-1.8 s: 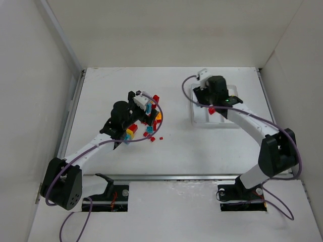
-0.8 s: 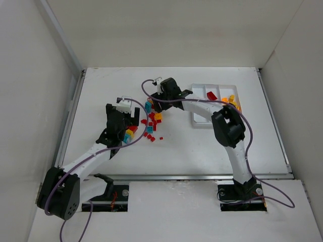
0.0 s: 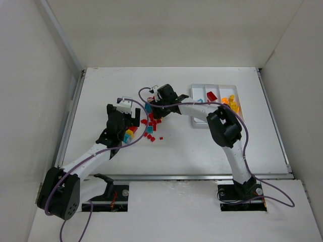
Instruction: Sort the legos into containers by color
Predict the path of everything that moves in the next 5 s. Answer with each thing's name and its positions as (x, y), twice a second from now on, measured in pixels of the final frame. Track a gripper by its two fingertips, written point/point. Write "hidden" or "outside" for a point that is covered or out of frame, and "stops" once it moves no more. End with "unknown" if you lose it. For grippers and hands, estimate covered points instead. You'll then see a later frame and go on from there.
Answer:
small orange lego: hidden hidden (171, 100) hidden (223, 95) stops
large orange lego: (158, 117) (158, 117) (158, 118) (158, 118) (158, 118) (158, 118) (158, 119) (158, 120) (156, 120) (157, 119) (178, 109)
robot's left gripper: (118, 110)/(137, 113) (119, 110)/(137, 113) (132, 111)/(148, 120) (138, 112)/(152, 123) (139, 111)/(153, 123) (137, 111)/(151, 122) (121, 110)/(139, 115) stops
robot's right gripper: (154, 118)/(160, 114) (156, 117)/(160, 115) (170, 102)/(174, 100) (216, 93)/(221, 94) (224, 95)/(232, 96) (210, 93)/(221, 92) (158, 118)/(166, 113) (154, 120)/(162, 114) (153, 122)/(157, 119) (157, 120)/(160, 119) (172, 112)/(174, 111)

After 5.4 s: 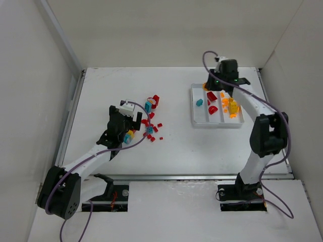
large orange lego: (206, 87) (226, 94) (228, 96) stops
robot's right gripper: (205, 87)/(208, 87) (225, 93)/(229, 94) (224, 91)/(233, 92) (162, 119)/(169, 113) (155, 127)/(161, 122) (158, 122)/(164, 119) (158, 124)/(164, 121) (157, 125)/(161, 121) (161, 122)/(166, 118) (166, 118)/(172, 115) (165, 121)/(173, 117)

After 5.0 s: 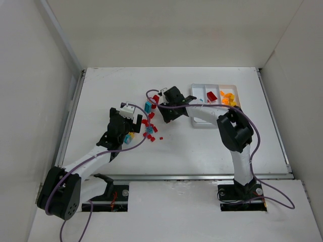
large red lego brick: (156, 98) (156, 98) (156, 98) (156, 98) (156, 98) (156, 98) (156, 98) (154, 98) (155, 100) (158, 100) (173, 84)
rounded red lego with printed face: (152, 102) (152, 102) (152, 102) (152, 102) (152, 102) (152, 102) hidden (152, 103) hidden hidden (169, 89)
long teal lego brick: (148, 107) (148, 107) (148, 107) (148, 107) (148, 107) (148, 107) (148, 107) (148, 107) (148, 108) (150, 109) (162, 92)
robot's left gripper: (120, 114)/(138, 119) (121, 114)/(138, 119) (121, 114)/(139, 119) (128, 115)/(143, 122) (132, 108)/(146, 116) (132, 107)/(147, 117) (147, 93)/(159, 104) (149, 97)/(158, 109) (149, 101)/(158, 111) (153, 104)/(158, 111) (172, 84)/(173, 96)
robot's right gripper: (165, 121)/(172, 116) (165, 123)/(171, 119) (166, 121)/(169, 119) (200, 93)/(204, 92) (214, 103)/(218, 103) (206, 97)/(221, 97) (203, 81)/(218, 76) (197, 74)/(212, 69) (188, 79)/(202, 72) (192, 84)/(207, 77) (209, 53)/(226, 39)

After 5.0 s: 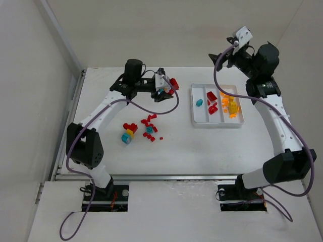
large red lego brick: (174, 83) (176, 87) (178, 90) (196, 92) (211, 97) (212, 101) stops
rounded red lego with printed face: (169, 89) (171, 92) (172, 95) (168, 98) (166, 101) (166, 102) (169, 98) (171, 91) (174, 85) stops
long teal lego brick: (162, 91) (164, 93) (164, 95) (161, 99) (159, 103) (159, 104) hidden hidden hidden hidden hidden
robot's left gripper: (173, 83)/(174, 96) (177, 89)/(176, 102) (177, 91)/(176, 104) (172, 95)/(174, 106) (168, 95)/(170, 107) (168, 95)/(171, 107) (169, 88)/(173, 100) (170, 82)/(175, 94) (174, 81)/(179, 93) (176, 79)/(181, 91) (170, 79)/(178, 97)
robot's right gripper: (208, 54)/(225, 39) (185, 94)/(185, 78) (174, 96)/(174, 89) (188, 80)/(191, 75) (209, 91)/(215, 91) (202, 94)/(215, 92) (180, 83)/(184, 74) (175, 89)/(176, 83) (173, 89)/(173, 83) (173, 89)/(173, 87) (175, 88)/(174, 86)

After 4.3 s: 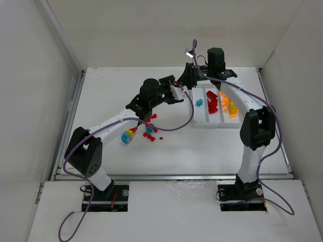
rounded red lego with printed face: (176, 84) (175, 83) (175, 83) (190, 83) (216, 92) (219, 109) (217, 115) stops
long teal lego brick: hidden hidden hidden hidden hidden hidden hidden (177, 96) (179, 97) (182, 94) (190, 87)
robot's left gripper: (175, 79)/(180, 90) (171, 75)/(180, 93) (172, 82)/(178, 94) (173, 86)/(176, 91) (170, 93)/(173, 98) (169, 93)/(173, 98) (171, 93)/(174, 98) (181, 93)/(181, 100) (182, 95)/(182, 101) (181, 91)/(181, 103) (170, 84)/(179, 101)
robot's right gripper: (173, 89)/(173, 87) (174, 88)/(174, 86) (175, 88)/(174, 86) (177, 86)/(177, 85) (217, 92)/(222, 94) (214, 106)/(222, 108) (208, 99)/(222, 96) (188, 105)/(192, 87) (179, 103)/(179, 94) (179, 102)/(179, 95) (190, 93)/(193, 88)

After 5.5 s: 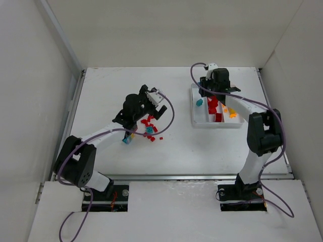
robot's left gripper: (153, 92)/(166, 106) (143, 96)/(157, 109) (132, 104)/(148, 115) (126, 105)/(144, 112) (122, 107)/(141, 112) (122, 110)/(140, 115) (120, 112)/(138, 116) stops
robot's right gripper: (200, 91)/(205, 90) (198, 90)/(206, 89) (192, 88)/(200, 86) (179, 79)/(196, 71) (178, 68)/(196, 60) (155, 127)/(161, 121) (155, 132)/(161, 127) (155, 129)/(155, 128) (184, 109)/(185, 108) (210, 105)/(212, 105) (208, 106)/(218, 107)

